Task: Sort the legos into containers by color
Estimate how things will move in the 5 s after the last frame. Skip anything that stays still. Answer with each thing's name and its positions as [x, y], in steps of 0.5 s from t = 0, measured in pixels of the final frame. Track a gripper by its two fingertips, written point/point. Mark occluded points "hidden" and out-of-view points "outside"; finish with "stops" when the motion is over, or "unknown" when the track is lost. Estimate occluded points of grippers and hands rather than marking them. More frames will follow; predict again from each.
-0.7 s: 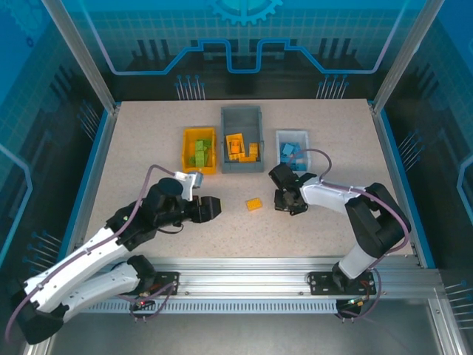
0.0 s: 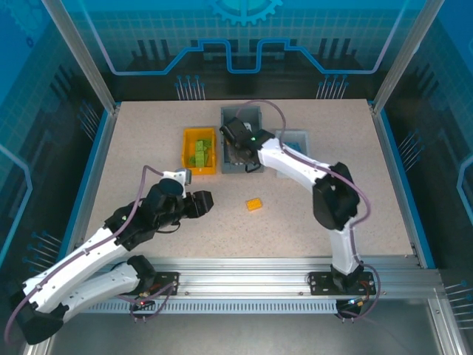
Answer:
orange lego brick: [253, 204] [253, 204] [253, 204] [253, 204] hidden hidden hidden hidden [249, 151] stops
robot's left gripper: [198, 198]/[211, 197] [203, 198]/[216, 197] [212, 205]/[225, 205] [241, 206]/[253, 216] [251, 196]/[260, 209] [250, 192]/[260, 209] [253, 194]/[260, 207] [252, 196]/[254, 199] [240, 145]/[243, 146] [240, 145]/[251, 145] [214, 143]/[236, 140]
robot's right gripper: [238, 155]/[245, 155] [237, 140]/[251, 139] [232, 134]/[241, 134] [278, 184]/[290, 184] [295, 199]/[307, 201] [294, 200]/[306, 203] [295, 202]/[308, 204] [282, 201]/[295, 201] [264, 184]/[277, 183] [265, 182]/[278, 181] [278, 178]/[305, 178]

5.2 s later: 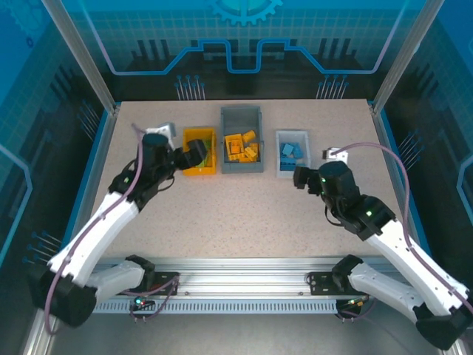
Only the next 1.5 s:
robot's left gripper: [177, 152]/[201, 144] [142, 189]/[169, 185] [145, 172]/[171, 170] [149, 165]/[174, 163]
robot's right gripper: [302, 168]/[332, 171] [316, 178]/[342, 180] [309, 169]/[334, 168] [311, 165]/[336, 163]

